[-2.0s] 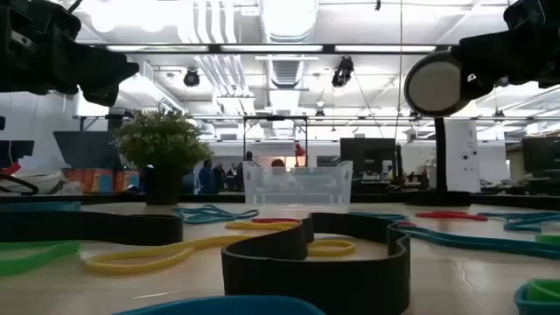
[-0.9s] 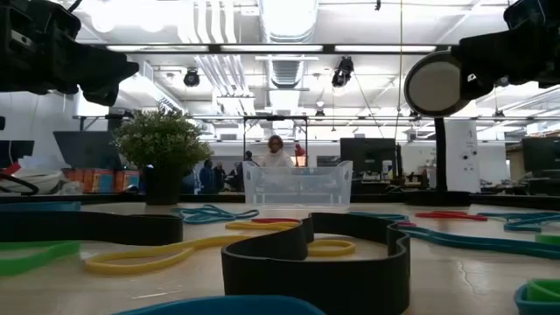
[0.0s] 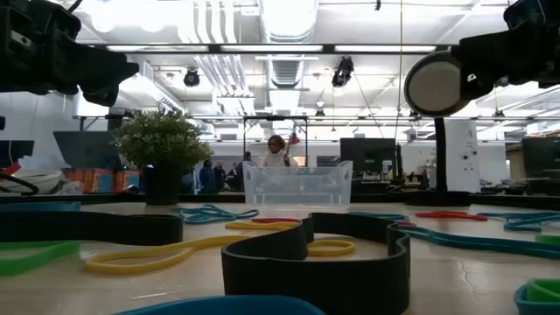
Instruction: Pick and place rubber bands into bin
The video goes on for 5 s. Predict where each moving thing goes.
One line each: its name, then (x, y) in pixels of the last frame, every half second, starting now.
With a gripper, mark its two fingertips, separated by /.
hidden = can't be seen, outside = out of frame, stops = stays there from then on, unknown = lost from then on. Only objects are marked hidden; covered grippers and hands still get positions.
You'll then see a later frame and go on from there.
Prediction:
wide blue rubber band: (37, 207) (37, 207) (37, 207) (37, 207) (37, 207) (37, 207) (37, 207) (37, 207) (37, 207) (38, 207) (67, 179)
robot's left gripper: (138, 84)/(128, 78) (139, 81)/(129, 75) (136, 16)/(127, 0) (129, 3)/outside outside outside (63, 67)/(44, 49) (21, 155)/(1, 154) (27, 188)/(10, 191) (26, 205)/(10, 209) (18, 211)/(16, 212)
robot's right gripper: (458, 46)/(451, 51) (460, 1)/(454, 11) (440, 23)/(437, 31) outside outside outside outside outside outside outside outside

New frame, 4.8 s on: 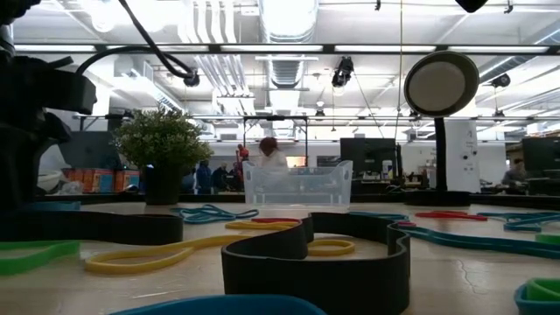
wide blue rubber band: (40, 207) (108, 136) (176, 65) (218, 72) (253, 98) (289, 124) (282, 149) (285, 167) (302, 180) (318, 193) (318, 193)
robot's left gripper: (23, 210)/(11, 213) (25, 195)/(25, 195) (149, 27)/(149, 27) (271, 25)/(271, 25) (321, 77)/(321, 77) (314, 97)/(314, 97) (295, 122)/(295, 122) (291, 125)/(295, 124) (274, 104)/(276, 99) (246, 16)/(245, 3) (231, 19)/(230, 4)
robot's right gripper: outside outside outside outside outside outside outside outside (459, 44)/(454, 51) (467, 153)/(463, 154) (451, 176)/(442, 174)

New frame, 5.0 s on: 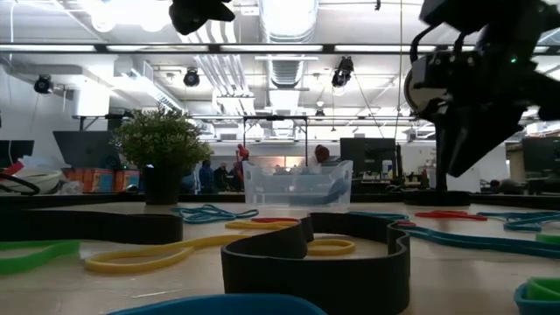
red rubber band: (451, 215) (451, 215) (449, 213) (448, 211) (446, 209) (366, 106) (321, 87) (307, 137) (303, 164) (297, 199) (297, 199)
robot's left gripper: (231, 19)/(230, 4) (231, 23)/(229, 7) (231, 23)/(229, 6) (229, 26)/(228, 9) (229, 26)/(228, 10) (232, 23)/(231, 6) (232, 22)/(230, 6) (219, 30)/(216, 12) (210, 51)/(207, 34) (210, 51)/(207, 34) (192, 123)/(189, 117)
robot's right gripper: (451, 176)/(442, 174) (447, 206)/(433, 201) (450, 218)/(438, 215) (445, 217)/(441, 216) (437, 206)/(436, 206) (359, 83)/(359, 83) (310, 52)/(310, 52) (297, 123)/(297, 123) (300, 136)/(300, 136) (296, 137)/(298, 136) (312, 77)/(312, 81)

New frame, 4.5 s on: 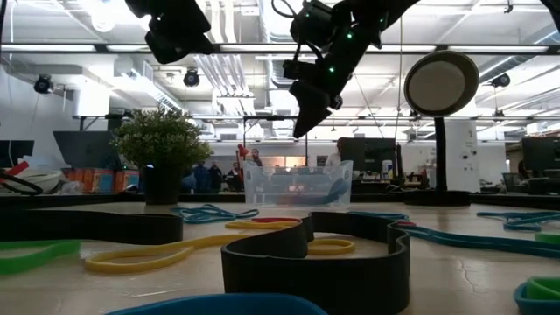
thin blue rubber band: (215, 211) (215, 211) (215, 211) (215, 211) (215, 211) (215, 211) (215, 211) (216, 211) (217, 211) (217, 209) (223, 194)
robot's left gripper: (210, 51)/(207, 34) (192, 123)/(189, 117) (211, 165)/(214, 162) (209, 190)/(214, 188) (208, 201)/(214, 199) (212, 199)/(219, 198) (217, 197)/(223, 195) (221, 212)/(227, 212) (223, 212)/(230, 211) (223, 213)/(223, 213) (232, 177)/(232, 177)
robot's right gripper: (296, 137)/(298, 136) (312, 77)/(312, 81) outside outside outside outside outside outside outside outside outside

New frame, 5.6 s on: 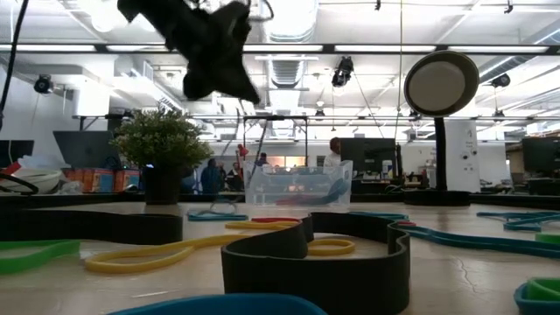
thin blue rubber band: (242, 153) (283, 99) (289, 112) (289, 149) (296, 166) (302, 196) stops
robot's left gripper: (257, 99)/(257, 99) (278, 50)/(278, 50) (280, 74)/(280, 74) (288, 117)/(288, 117) (288, 130)/(288, 130) (287, 130)/(290, 130) (294, 88)/(297, 84) (266, 10)/(265, 3) (250, 9)/(249, 0) outside outside
robot's right gripper: outside outside outside outside outside outside (435, 22)/(430, 27) (524, 132)/(515, 134) (444, 137)/(439, 138) (410, 177)/(402, 177) (415, 204)/(395, 202)

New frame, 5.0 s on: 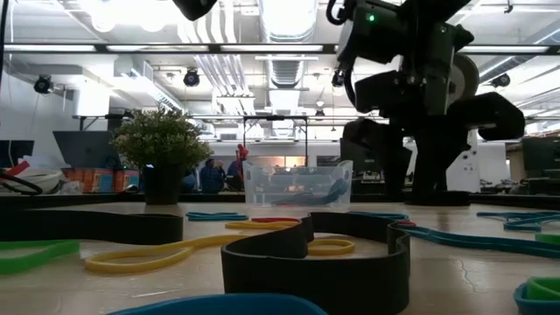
thin blue rubber band: (377, 216) (381, 216) (386, 216) (394, 216) (380, 196) (340, 127) (314, 88) (315, 108) (309, 137) (305, 162) (304, 189)
robot's right gripper: (415, 204)/(395, 202) (422, 223)/(403, 220) (429, 226)/(421, 225) (428, 226)/(428, 226) (394, 181)/(394, 181) (331, 102)/(331, 102) (312, 66)/(312, 66) (315, 94)/(315, 94) (306, 118)/(306, 118) (305, 149)/(305, 149) (306, 153)/(307, 153)

